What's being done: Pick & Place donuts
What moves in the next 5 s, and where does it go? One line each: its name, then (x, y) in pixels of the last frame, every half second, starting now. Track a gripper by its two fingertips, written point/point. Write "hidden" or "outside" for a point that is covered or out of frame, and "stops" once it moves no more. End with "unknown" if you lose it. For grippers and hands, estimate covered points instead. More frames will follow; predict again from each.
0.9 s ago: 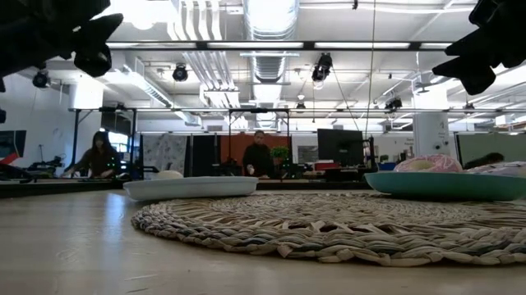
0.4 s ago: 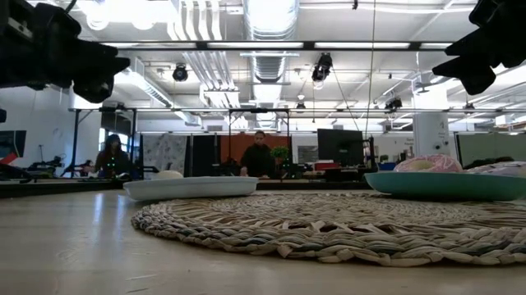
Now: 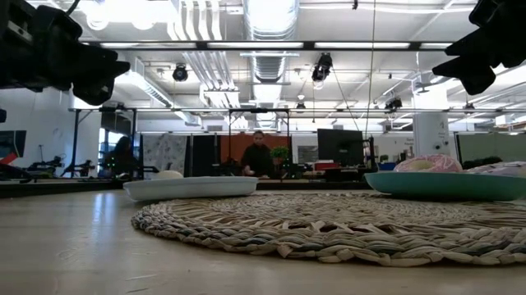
robot's right gripper: (446, 57)/(435, 72) (446, 57)/(435, 73) (445, 52)/(434, 68) (443, 21)/(427, 35) (432, 44)/(415, 56) (433, 56)/(415, 66) (429, 66)/(413, 75) stops

